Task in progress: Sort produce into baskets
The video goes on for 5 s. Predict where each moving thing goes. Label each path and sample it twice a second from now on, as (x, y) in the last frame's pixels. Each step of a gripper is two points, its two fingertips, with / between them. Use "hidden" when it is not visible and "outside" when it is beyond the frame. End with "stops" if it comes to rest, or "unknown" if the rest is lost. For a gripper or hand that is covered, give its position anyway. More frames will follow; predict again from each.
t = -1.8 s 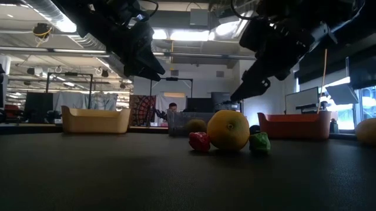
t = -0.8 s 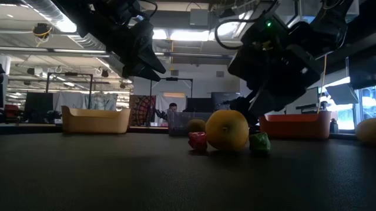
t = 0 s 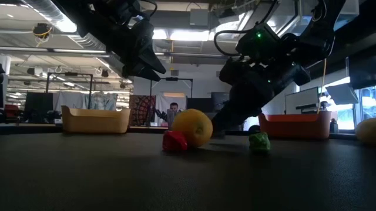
yellow-orange citrus fruit: (192, 128) (200, 129) (198, 129) (198, 129) (198, 129) (198, 129) (198, 129) (198, 129) (201, 128) (204, 129) (208, 129)
left gripper: (165, 72)/(160, 80) (169, 60)/(164, 72) (170, 53)/(169, 65) (188, 78)/(189, 87) (197, 98)/(198, 104) (199, 101)/(198, 107) (199, 98)/(198, 108) (196, 98)/(196, 110) (193, 117)/(187, 120) (196, 120)/(189, 124) (203, 123)/(193, 128)
right gripper: (207, 130)/(210, 125) (220, 131)/(223, 129) stops

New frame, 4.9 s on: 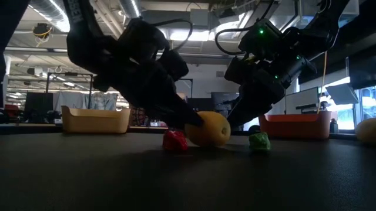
yellow-orange citrus fruit: (207, 129) (211, 129) (207, 127) (202, 94) (193, 86) (187, 80) (183, 91) (181, 109) (181, 116) (182, 122) (183, 125)
yellow lemon: hidden hidden hidden (196, 127) (196, 127) (196, 127) (196, 127) (196, 127) (198, 127) (202, 127) (204, 127)
left gripper: (203, 123)/(192, 128) (203, 123)/(195, 127) (201, 121)/(193, 125) (198, 87)/(190, 93) (192, 81)/(184, 87) (187, 76)/(180, 81) (184, 88)/(176, 92) (183, 106)/(174, 108) (182, 110)/(172, 110) (180, 104)/(170, 104) (161, 97)/(150, 97)
right gripper: (220, 131)/(223, 128) (220, 130)/(222, 128) (219, 130)/(222, 128) (218, 130)/(220, 128) (215, 130)/(217, 129) (210, 126)/(212, 125) (208, 126)/(211, 125) (211, 129)/(214, 128) (214, 131)/(216, 130) stops

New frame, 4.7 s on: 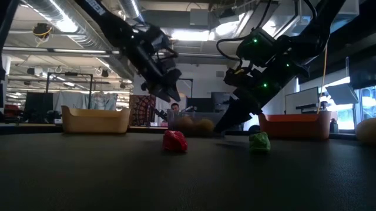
left gripper: (180, 101)/(169, 102) (149, 95)/(137, 94) (122, 90)/(109, 89) (110, 95)/(98, 93) (99, 100)/(86, 97) (107, 97)/(96, 97) (127, 89)/(122, 92) (148, 80)/(147, 88) (163, 95)/(161, 100) (172, 123)/(166, 123) (175, 137)/(169, 135)
right gripper: (214, 131)/(216, 130) (215, 132)/(217, 131) (215, 133)/(217, 131) (215, 133)/(218, 132) (216, 133)/(218, 132) (216, 133)/(219, 132) (217, 132)/(220, 131) (219, 131)/(221, 130) (220, 134)/(223, 134) (221, 140)/(223, 140) (218, 140)/(221, 140)

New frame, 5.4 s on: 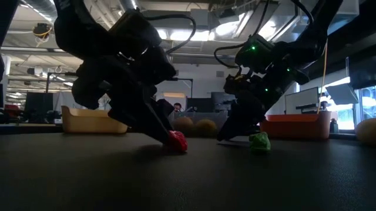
small wrinkled red pepper: (175, 141) (176, 132) (174, 116) (159, 79) (142, 78) (127, 89) (119, 95) hidden hidden hidden hidden
left gripper: (176, 146)/(173, 139) (176, 136)/(174, 130) (174, 118)/(172, 114) (159, 81)/(158, 77) (142, 80)/(141, 77) (128, 90)/(125, 89) (118, 99)/(113, 99) (113, 109)/(108, 107) (110, 116)/(102, 114) (119, 102)/(111, 102) (132, 85)/(125, 87)
right gripper: (217, 139)/(220, 139) (217, 139)/(220, 139) (217, 139)/(220, 139) (217, 139)/(219, 139) (215, 139)/(218, 139) (214, 139)/(216, 139) (213, 138)/(216, 138) (213, 138)/(216, 138) (213, 138)/(216, 138) (213, 138)/(216, 138) (212, 131)/(216, 131)

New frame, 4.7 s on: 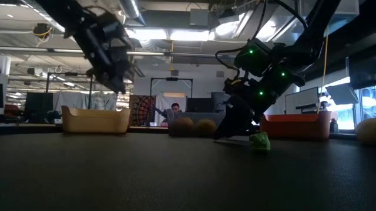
small wrinkled green pepper: (260, 142) (260, 142) (260, 142) (260, 142) (259, 143) (257, 143) (263, 119) (259, 93) (267, 98) (277, 108) hidden
left gripper: (125, 93)/(117, 94) (137, 80)/(131, 83) (141, 85)/(134, 90) (147, 88)/(141, 94) (151, 89)/(145, 96) (151, 89)/(145, 96) (157, 83)/(151, 90) (159, 81)/(154, 88) (159, 81)/(154, 87) (160, 82)/(154, 87) (162, 80)/(157, 85)
right gripper: (213, 138)/(216, 138) (211, 126)/(217, 127) (227, 134)/(247, 123) (234, 143)/(264, 130) (239, 147)/(266, 141) (246, 147)/(265, 146) (257, 123)/(268, 122) (256, 96)/(261, 96) (265, 100)/(269, 100) (274, 110)/(279, 110) (275, 116)/(282, 115)

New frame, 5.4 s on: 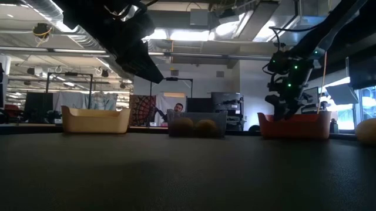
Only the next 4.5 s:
yellow-orange citrus fruit: (372, 132) (372, 132) (372, 132) (372, 132) (372, 132) (372, 132) (372, 132) (372, 132) (372, 132) (344, 125)
right gripper: (275, 121)/(286, 120) (269, 104)/(278, 102) (277, 90)/(284, 90) (299, 82)/(306, 84) (330, 96)/(339, 98) (352, 115)/(364, 113) (364, 128)/(373, 121) (368, 132)/(375, 124) (369, 133)/(375, 126) (337, 124)/(345, 119)

